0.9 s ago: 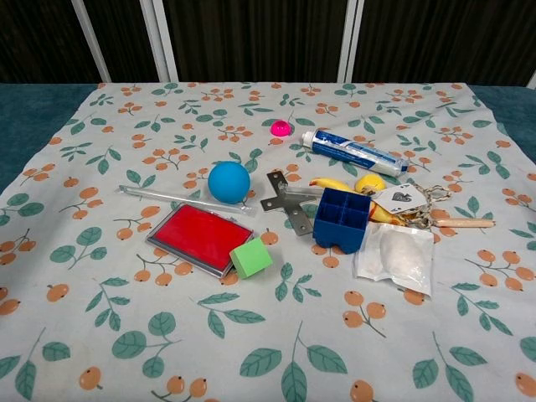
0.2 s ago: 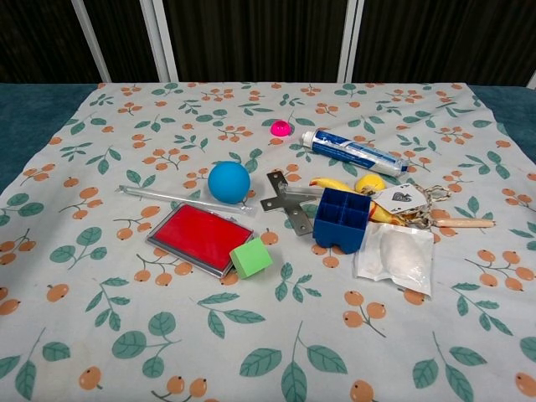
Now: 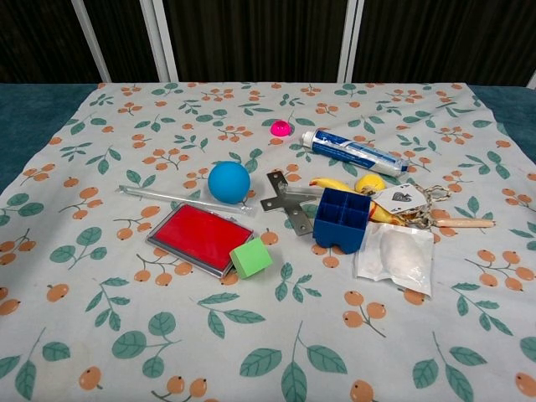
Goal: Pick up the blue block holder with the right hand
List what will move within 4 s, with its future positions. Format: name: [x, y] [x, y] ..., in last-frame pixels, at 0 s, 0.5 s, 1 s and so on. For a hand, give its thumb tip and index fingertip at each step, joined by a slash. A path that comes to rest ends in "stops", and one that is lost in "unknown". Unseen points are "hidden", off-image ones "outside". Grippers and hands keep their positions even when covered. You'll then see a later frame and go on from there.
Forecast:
blue block holder: [342, 220] [342, 220] [342, 220] [342, 220] [342, 220] [341, 222] [339, 230] [342, 213] [358, 156]
right robot hand: outside outside [482, 208]/[435, 122] [383, 231]/[342, 159] [354, 232]/[322, 174] [346, 243]/[317, 186] [338, 248]/[312, 192] [341, 231]/[318, 180] [357, 172]/[335, 120]

